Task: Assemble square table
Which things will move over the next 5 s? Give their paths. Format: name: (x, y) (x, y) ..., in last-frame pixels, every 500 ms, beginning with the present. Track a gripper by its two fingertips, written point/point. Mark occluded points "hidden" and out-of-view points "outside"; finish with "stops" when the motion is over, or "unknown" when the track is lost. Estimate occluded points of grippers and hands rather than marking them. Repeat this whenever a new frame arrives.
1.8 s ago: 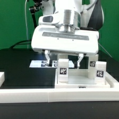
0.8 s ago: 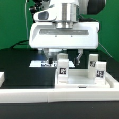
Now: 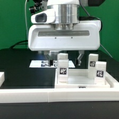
white table leg: (63, 71) (64, 71) (64, 71) (65, 71) (67, 71) (69, 71) stops
white table leg: (100, 73) (101, 73) (101, 73) (102, 72) (102, 72) stops
white table leg: (93, 66) (93, 66) (93, 66) (92, 66) (90, 65) stops
white table leg: (63, 66) (63, 66) (62, 66) (62, 66) (61, 66) stops
gripper: (53, 65)/(75, 65) (57, 66)/(68, 66) (58, 66)/(68, 66) (62, 65)/(68, 67) (65, 66)/(68, 68) (64, 65)/(71, 69) (60, 64)/(78, 66) (59, 65)/(80, 67) (57, 66)/(80, 66) (61, 66)/(75, 66) (63, 66)/(73, 66)

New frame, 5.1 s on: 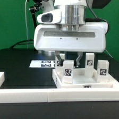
gripper: (63, 66)/(73, 66) (65, 66)/(73, 67) (67, 66)/(71, 68) (65, 65)/(74, 69) (60, 66)/(77, 69) (59, 66)/(80, 69) (57, 67)/(79, 68) (56, 68)/(78, 67) (62, 68)/(72, 67) (62, 67)/(72, 68) (65, 67)/(72, 69)

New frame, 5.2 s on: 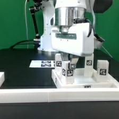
white table leg: (89, 65) (89, 65) (88, 65) (88, 65) (88, 65) (88, 65) (88, 65) (88, 65) (88, 65) (89, 65) (92, 66)
gripper: (66, 67)/(71, 69) (68, 67)/(70, 69) (70, 67)/(70, 70) (65, 67)/(75, 70) (61, 68)/(79, 70) (58, 68)/(79, 69) (56, 69)/(78, 69) (62, 69)/(72, 69) (63, 69)/(71, 70) (67, 68)/(72, 70) (69, 68)/(70, 70)

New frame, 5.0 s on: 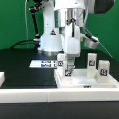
white table leg: (67, 72) (66, 73) (66, 73) (66, 73) (66, 73) (66, 73) (65, 72) (62, 72) (60, 72) stops
white square tabletop: (83, 81) (83, 81) (83, 81) (83, 81) (83, 81) (83, 81) (82, 81) (81, 81) stops
white table leg: (104, 72) (103, 73) (103, 73) (103, 73) (103, 73) (103, 73) (102, 73) (100, 74) (98, 74) stops
white table leg: (92, 66) (94, 66) stops
gripper: (69, 68)/(70, 70) (69, 69)/(69, 70) (66, 67)/(76, 70) (59, 68)/(78, 69) (57, 68)/(78, 69) (55, 69)/(76, 69) (60, 69)/(70, 69) (57, 68)/(66, 69) (54, 67)/(63, 69) (58, 60)/(75, 63) (60, 60)/(77, 62)

